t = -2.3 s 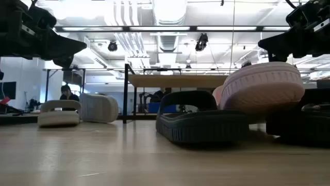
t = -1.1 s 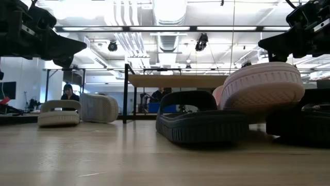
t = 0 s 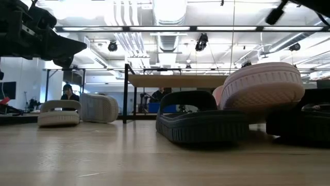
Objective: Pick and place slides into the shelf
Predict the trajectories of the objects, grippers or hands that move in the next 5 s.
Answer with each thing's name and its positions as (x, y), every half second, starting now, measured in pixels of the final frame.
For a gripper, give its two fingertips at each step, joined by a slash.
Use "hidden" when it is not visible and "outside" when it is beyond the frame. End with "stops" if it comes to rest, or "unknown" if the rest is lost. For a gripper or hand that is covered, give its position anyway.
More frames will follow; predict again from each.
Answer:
pink slide: (258, 93) (258, 93) (258, 93) (258, 93) (256, 76) (253, 55) (250, 34) (251, 65) (253, 95) (252, 113) (249, 113)
robot's left gripper: (84, 49)/(84, 49) (84, 49)/(84, 49) (84, 49)/(84, 49) (85, 49)/(85, 49) (85, 49)/(85, 49) (85, 44)/(85, 44) (85, 27)/(85, 27) (86, 24)/(86, 24) (86, 25)/(86, 25) stops
robot's right gripper: outside (242, 20)/(248, 29) (245, 47)/(251, 49) (243, 89)/(247, 84) (236, 112)/(240, 106) (241, 100)/(241, 99) (235, 50)/(235, 50) (233, 83)/(233, 83) (238, 107)/(238, 104) (246, 111)/(245, 103) (235, 96)/(234, 89)

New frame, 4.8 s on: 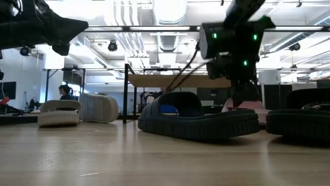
black slide: (197, 118) (197, 118) (197, 118) (178, 111) (156, 92) (155, 99) (150, 113) stops
robot's left gripper: (88, 27)/(88, 27) (87, 24)/(87, 24) (91, 39)/(91, 39) (86, 39)/(86, 39) (85, 38)/(85, 38) (85, 39)/(85, 39) (86, 39)/(86, 39) (86, 39)/(86, 39) (86, 40)/(86, 40) (87, 43)/(87, 43) (88, 50)/(88, 50)
robot's right gripper: (235, 105)/(233, 97) (245, 80)/(242, 79) (204, 96)/(196, 90) (161, 108)/(159, 101) (157, 97)/(157, 97) (160, 97)/(160, 97) (150, 103)/(155, 99) (164, 97)/(167, 93) (236, 91)/(234, 93) (263, 115)/(262, 116) (254, 123)/(254, 123)

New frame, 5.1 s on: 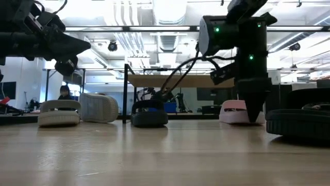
black slide: (304, 117) (304, 117) (304, 117) (304, 117) (304, 117) (304, 117) (304, 117) (304, 117) (304, 117) (301, 113) (284, 97)
robot's left gripper: (88, 50)/(88, 50) (88, 49)/(88, 49) (87, 3)/(87, 3) (111, 6)/(111, 6) (145, 49)/(145, 49) (162, 97)/(162, 97) (137, 104)/(137, 104) (131, 21)/(131, 21) (80, 6)/(80, 6) outside outside
robot's right gripper: (252, 121)/(252, 121) (216, 99)/(216, 99) (188, 75)/(188, 75) (198, 36)/(198, 36) (227, 23)/(227, 23) (234, 29)/(234, 29) (234, 30)/(234, 30) (271, 56)/(271, 57) (304, 63)/(311, 59) (308, 102)/(315, 86) (327, 108)/outside

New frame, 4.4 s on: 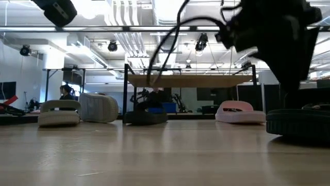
black slide: (304, 117) (287, 100) (270, 83) (225, 88) (188, 104) (180, 111) (176, 114) stops
robot's left gripper: outside outside (75, 2)/(75, 2) (78, 1)/(78, 1) (81, 7)/(81, 7) (84, 9)/(84, 9) (84, 9)/(84, 9) (80, 19)/(80, 19) (80, 18)/(80, 18) (80, 26)/(80, 26) (36, 48)/(36, 48)
robot's right gripper: (296, 93)/(305, 80) (322, 105)/(328, 90) (319, 105)/(319, 103) (208, 100)/(208, 100) (184, 103)/(184, 102) (176, 106)/(177, 101) (192, 88)/(193, 89) (174, 106)/(174, 106) (178, 117)/(179, 117) (168, 94)/(168, 94) (190, 49)/(190, 49)

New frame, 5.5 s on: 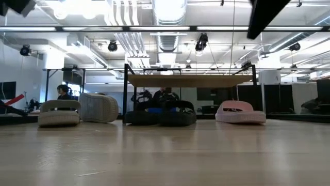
pink slide: hidden hidden hidden (4, 115) (18, 97) (76, 71) (155, 55) (202, 71) (216, 98) (212, 106) (209, 111)
robot's left gripper: outside outside outside outside outside (69, 35)/(69, 35) (173, 31)/(173, 31) (198, 60)/(198, 60) (203, 88)/(203, 88) (204, 87)/(204, 87) (202, 87)/(209, 88)
robot's right gripper: (249, 40)/(248, 39) (257, 28)/(258, 30) (258, 37)/(262, 38) (251, 40)/(256, 39) (250, 39)/(255, 39) (246, 11)/(254, 18) outside/(258, 1) outside/(259, 6) outside/(259, 7) outside/(259, 8) outside/(262, 9)

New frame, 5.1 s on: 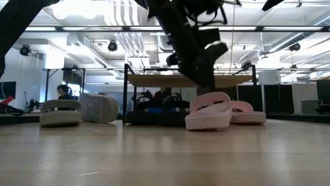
robot's left gripper: (205, 83)/(213, 84) (203, 37)/(210, 29) (136, 38)/(138, 21) (125, 48)/(128, 26) (119, 55)/(121, 35) (119, 58)/(120, 40) (119, 59)/(118, 44) (111, 68)/(109, 58) (111, 68)/(108, 58) stops
robot's right gripper: (254, 1)/(263, 10) (268, 18)/(274, 24) (248, 53)/(249, 55) (221, 82)/(221, 82) (213, 114)/(213, 114) (230, 119)/(230, 119) (243, 101)/(243, 101) (235, 134)/(235, 134) (233, 125)/(233, 125) (222, 116)/(222, 116) (217, 115)/(217, 115)

